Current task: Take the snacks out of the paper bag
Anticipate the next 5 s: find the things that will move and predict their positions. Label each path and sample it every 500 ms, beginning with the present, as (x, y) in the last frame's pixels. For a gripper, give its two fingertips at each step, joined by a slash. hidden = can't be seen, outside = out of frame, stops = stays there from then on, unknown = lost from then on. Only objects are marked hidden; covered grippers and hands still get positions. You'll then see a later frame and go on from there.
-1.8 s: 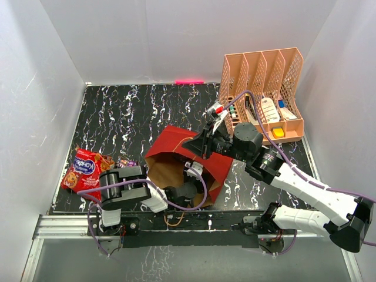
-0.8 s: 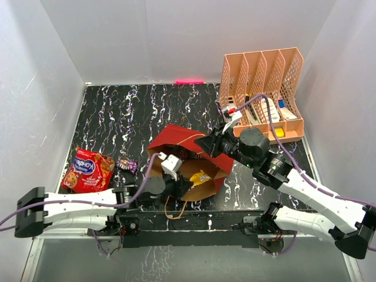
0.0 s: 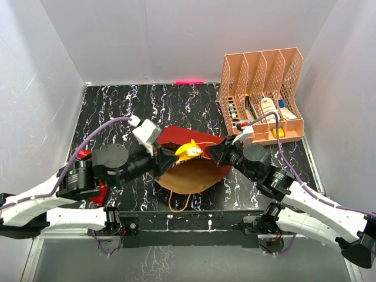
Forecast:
red paper bag: (190, 160) (189, 160) (189, 161) (190, 163) (189, 166) stops
yellow snack packet: (187, 152) (159, 114) (139, 130) hidden hidden (125, 176) stops
robot's left gripper: (178, 155)/(180, 156) (167, 105)/(169, 105) (130, 140)/(131, 139) (126, 164)/(127, 163) (117, 174)/(130, 165) (122, 158)/(139, 147) (160, 150)/(169, 154) (188, 172)/(191, 187) (185, 174)/(199, 190) (182, 163)/(193, 171) (177, 156)/(187, 162)
robot's right gripper: (207, 146)/(207, 146) (205, 151)/(205, 150) (203, 149)/(204, 149) (202, 146)/(202, 145) (195, 152)/(195, 151) (189, 153)/(189, 152) (191, 149)/(192, 149) (193, 147)/(193, 147) stops

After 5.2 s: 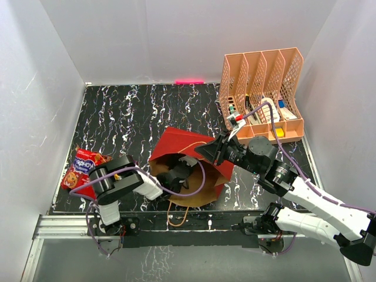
brown and purple candy packet: hidden hidden hidden (193, 172) (191, 175) (181, 162) (152, 123) (143, 139) hidden hidden (127, 167)
robot's left gripper: (176, 153)/(187, 158) (180, 152)/(185, 154) (184, 158)/(188, 160) (186, 179)/(189, 181) (186, 185)/(188, 187) (180, 172)/(182, 175) (147, 130)/(152, 131) (134, 140)/(138, 139) (127, 169)/(130, 167) (124, 173)/(127, 171) (121, 167)/(134, 157)

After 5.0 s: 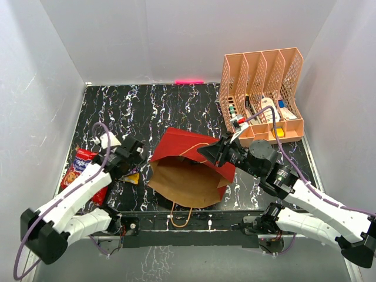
red paper bag: (192, 167) (192, 167) (196, 170) (196, 170) (196, 170) (196, 170) (195, 168) (198, 168) (199, 171) stops
robot's left gripper: (121, 170)/(133, 160) (142, 147)/(156, 143) (183, 168)/(190, 173) (196, 186)/(208, 197) (195, 182)/(206, 194) (189, 164)/(199, 170) (186, 160)/(199, 167) (188, 161)/(201, 171) (200, 164)/(208, 178) (213, 159)/(216, 174) (214, 160)/(215, 165)
robot's right gripper: (198, 148)/(198, 148) (197, 148)/(198, 148) (197, 148)/(198, 148) (197, 148)/(197, 148) (197, 148)/(198, 148) (194, 151)/(195, 151) (190, 154)/(191, 154) (193, 152)/(193, 152) (195, 145)/(195, 145) stops

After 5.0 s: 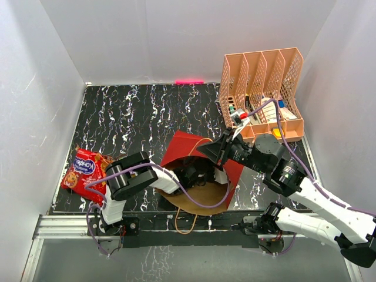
purple candy packet: hidden hidden hidden (191, 179) (189, 152) hidden (147, 173) (147, 175) (147, 177) (147, 177) hidden
robot's left gripper: (214, 160)/(215, 165) (210, 165)/(210, 168) (204, 182)/(205, 185) (190, 180)/(191, 183) (183, 133)/(185, 136) (151, 119)/(154, 119) (142, 161)/(145, 160) (144, 170)/(147, 170) (142, 160)/(151, 157) (165, 139)/(174, 143) (209, 184)/(213, 198)
robot's right gripper: (197, 147)/(197, 147) (199, 144)/(199, 144) (200, 144)/(200, 144) (202, 144)/(202, 144) stops

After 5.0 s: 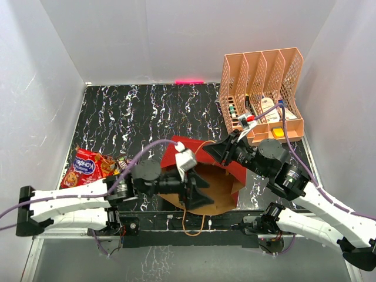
silver-blue snack packet: hidden (189, 166) (189, 167) hidden hidden hidden hidden (185, 179) (173, 138) hidden hidden
robot's left gripper: (210, 185)/(214, 199) (197, 180)/(204, 189) (195, 175)/(200, 183) (191, 160)/(197, 169) (189, 155)/(192, 160) (190, 163)/(190, 163) (195, 178)/(195, 179) (189, 182)/(189, 183) (177, 141)/(178, 142) (148, 125)/(149, 125) (139, 151)/(140, 151)

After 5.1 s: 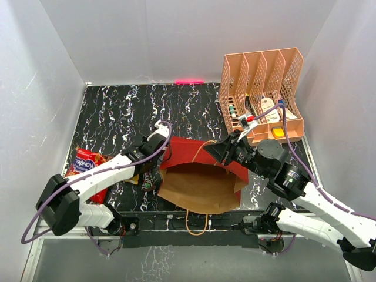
red paper bag: (203, 176) (204, 177) (205, 177) (206, 176) (206, 176) (206, 176) (206, 176) (205, 177) (205, 176) (208, 176) (211, 179)
robot's left gripper: (141, 151)/(141, 151) (145, 157)/(147, 158) (144, 154)/(150, 158) (146, 135)/(162, 141) (187, 155)/(192, 162) (215, 189)/(222, 203) (215, 187)/(225, 199) (213, 187)/(217, 193) (216, 178)/(219, 181) (223, 167)/(229, 172) (227, 156)/(239, 163)

